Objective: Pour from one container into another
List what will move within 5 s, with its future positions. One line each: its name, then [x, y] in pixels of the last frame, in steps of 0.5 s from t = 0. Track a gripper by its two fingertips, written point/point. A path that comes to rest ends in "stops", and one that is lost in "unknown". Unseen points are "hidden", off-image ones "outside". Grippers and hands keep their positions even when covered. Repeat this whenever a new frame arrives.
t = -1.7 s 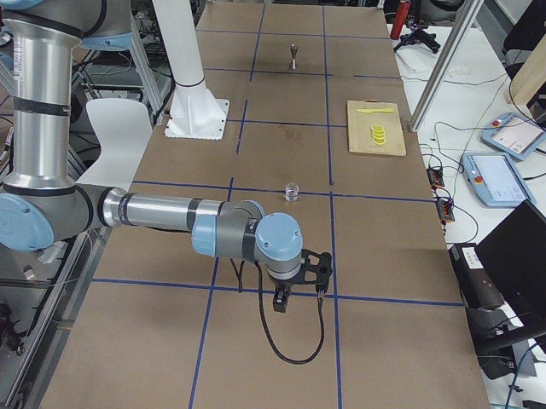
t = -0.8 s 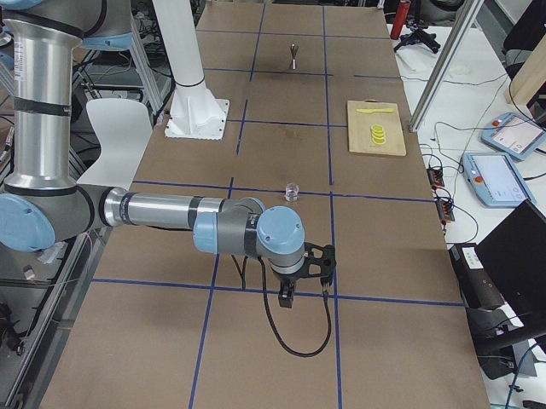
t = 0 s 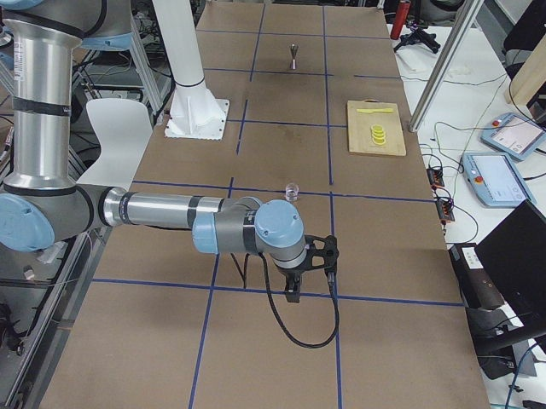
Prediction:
robot's left gripper: outside [324, 4]/[320, 11] [301, 4]/[298, 9] [288, 21]/[288, 26] [273, 43]/[274, 49] [270, 53]/[274, 62] [275, 55]/[279, 64] [280, 54]/[284, 62] [283, 54]/[287, 62] [287, 55]/[291, 63] [293, 50]/[297, 58]
robot's right gripper: [299, 260]/[297, 293] [293, 262]/[291, 295] [292, 252]/[291, 283] [294, 213]/[292, 242] [290, 185]/[286, 210] [288, 172]/[284, 196] [281, 170]/[276, 193] [272, 164]/[265, 186] [268, 163]/[260, 184] stops

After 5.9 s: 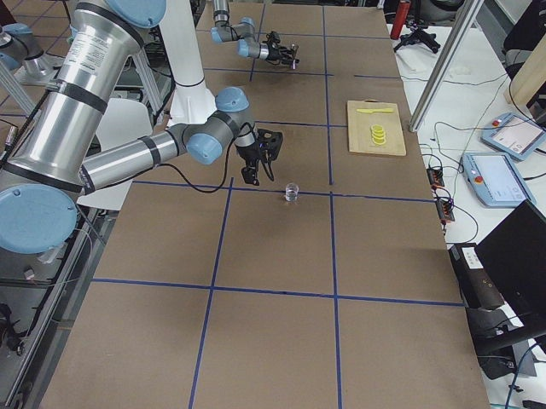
steel jigger: [293, 56] [293, 56] [296, 54] [300, 50] [304, 45] [305, 45] [304, 48] [303, 50] stops
robot's left gripper: [295, 54]/[298, 62] [296, 55]/[299, 62] [298, 58]/[300, 61] [302, 50]/[303, 52] [310, 45]/[310, 46] [312, 50]/[313, 51] [312, 54]/[311, 56] [310, 54]/[309, 56] [309, 56]/[308, 58] stops
robot's right gripper: [264, 163]/[257, 184] [264, 163]/[256, 184] [264, 164]/[256, 185] [262, 164]/[255, 185] [262, 162]/[256, 183] [264, 162]/[258, 182] [267, 162]/[262, 181] [271, 167]/[266, 185] [275, 175]/[272, 194] [281, 177]/[278, 195] [285, 180]/[283, 196]

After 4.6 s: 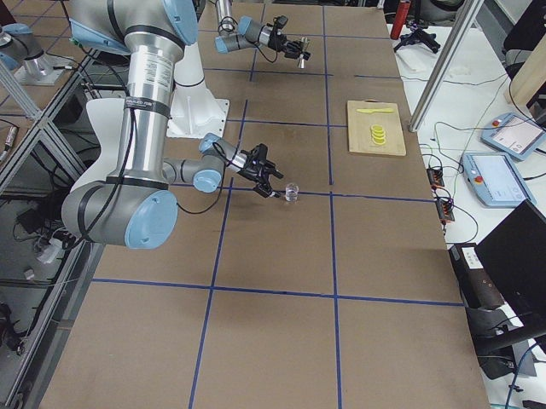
small clear glass cup: [292, 193] [292, 193] [292, 193] [292, 193] [292, 193] [292, 193] [292, 193] [294, 188] [296, 183] [301, 163] [305, 143]
steel jigger: [303, 53] [303, 54] [303, 55] [303, 55] [303, 55] [303, 55] [303, 55] [303, 56] [303, 56] [297, 61] [289, 67]
robot's left gripper: [309, 58]/[308, 60] [310, 59]/[308, 61] [309, 60]/[308, 62] [309, 61]/[308, 63] [310, 61]/[308, 63] [310, 61]/[308, 63] [310, 61]/[308, 63] [310, 61]/[308, 63] [309, 61]/[308, 63] [306, 64]/[305, 66] [292, 76]/[290, 78]
robot's right gripper: [282, 178]/[280, 196] [286, 180]/[283, 197] [287, 186]/[285, 202] [291, 186]/[288, 202] [294, 185]/[292, 201] [296, 186]/[294, 202] [298, 190]/[296, 200] [298, 189]/[297, 198] [301, 181]/[301, 190] [305, 159]/[307, 167] [308, 140]/[312, 146]

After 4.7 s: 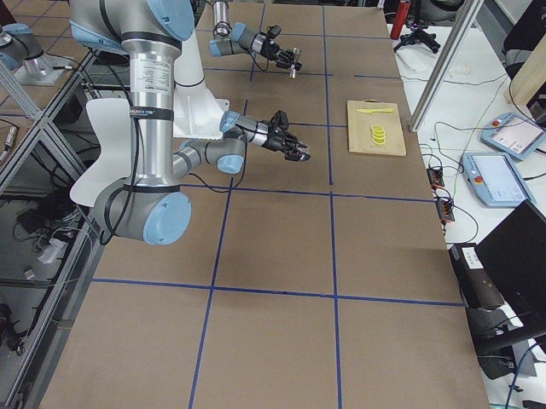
small clear glass cup: [304, 153] [306, 134] [308, 114] [309, 106] [308, 103] [307, 100] [308, 96] [308, 94] [304, 93] stops
steel jigger: [294, 63] [283, 71] [272, 80] hidden hidden [282, 100] [283, 101] [285, 103] stops
robot's left gripper: [300, 69]/[299, 71] [286, 81]/[284, 83] [277, 90]/[274, 92] [277, 93]/[273, 94] [286, 100]/[283, 102] [288, 106]/[285, 108] [289, 111]/[286, 113] [291, 112]/[287, 114] [294, 112]/[291, 114] stops
robot's right gripper: [307, 149]/[310, 157] [310, 128]/[314, 133] [310, 111]/[316, 114] [311, 106]/[317, 107] [310, 104]/[316, 104] [308, 101]/[315, 99] [309, 97]/[317, 95] [308, 96]/[315, 93] [303, 97]/[310, 93] stops

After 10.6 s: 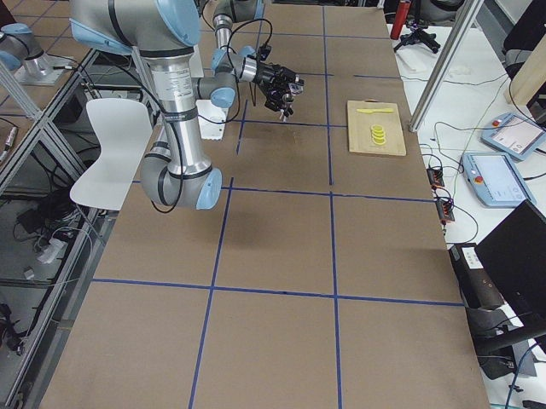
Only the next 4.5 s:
small clear glass cup: [296, 87] [300, 82] [304, 77] [307, 80] [312, 95] [319, 114] [322, 119] stops
steel jigger: [284, 107] [286, 103] [288, 99] [296, 90] [309, 77] [321, 64] [321, 51] [316, 38] [313, 44] [311, 50]
robot's left gripper: [291, 116]/[287, 118] [291, 115]/[288, 118] [293, 111]/[289, 113] [300, 99]/[297, 101] [315, 83]/[313, 86] [329, 67]/[328, 70] [327, 50]/[327, 53] [320, 41]/[321, 43] [318, 47]/[320, 49] [313, 53]/[315, 54]
robot's right gripper: [299, 89]/[304, 84] [299, 84]/[304, 81] [307, 76]/[311, 75] [313, 77]/[315, 81] [317, 93]/[319, 99] [324, 116]/[325, 122] [329, 118]/[330, 125] [330, 118]/[331, 125] [330, 117]/[331, 124] [328, 122]/[328, 130]

